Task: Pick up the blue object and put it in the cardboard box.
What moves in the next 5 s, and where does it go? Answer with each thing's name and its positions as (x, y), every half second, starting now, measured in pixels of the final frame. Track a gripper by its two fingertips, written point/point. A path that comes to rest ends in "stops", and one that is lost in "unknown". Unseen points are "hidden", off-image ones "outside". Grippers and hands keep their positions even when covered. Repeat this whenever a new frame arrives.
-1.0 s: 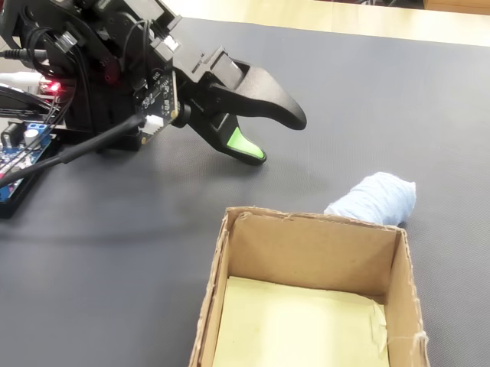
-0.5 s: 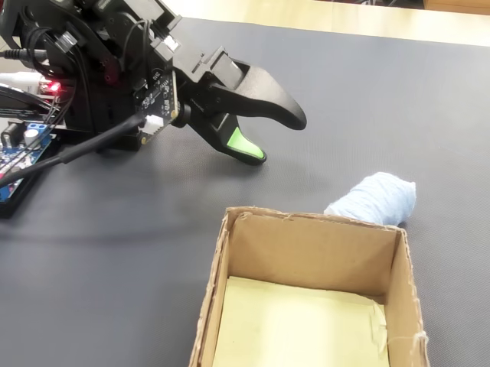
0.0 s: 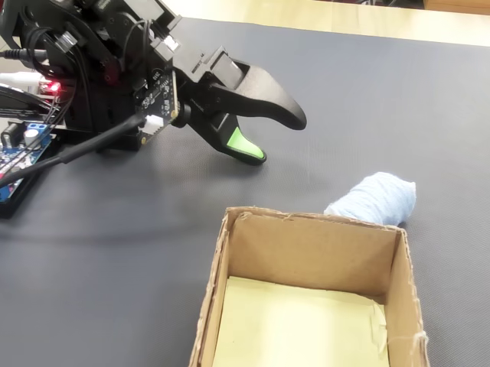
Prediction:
light blue yarn spool: (369, 208) (369, 208) (369, 208) (369, 208) (369, 208) (369, 208) (369, 208) (370, 209) (371, 210) (361, 197) (354, 140)
gripper: (290, 141)/(260, 158) (290, 141)/(260, 158) (290, 141)/(260, 158) (291, 140)/(260, 157) (297, 135)/(266, 154) (317, 117)/(290, 138) (368, 119)/(329, 129) (388, 167)/(345, 165) (390, 216)/(356, 208) (392, 195)/(369, 198) (426, 87)/(405, 109)

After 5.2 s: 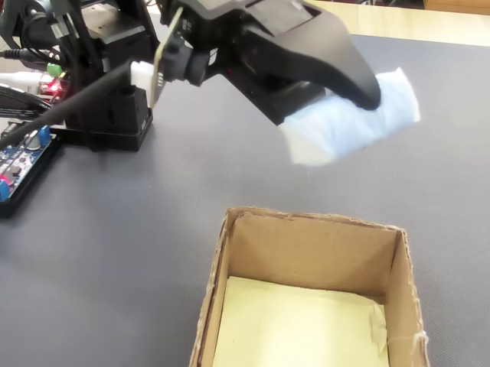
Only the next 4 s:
light blue yarn spool: (351, 118) (315, 194) (289, 307) stops
gripper: (395, 108)/(377, 130) (346, 199)/(330, 209) (349, 199)/(327, 213) (375, 73)/(348, 111) (335, 103)/(308, 130) (304, 127)/(276, 148) (291, 141)/(261, 157) stops

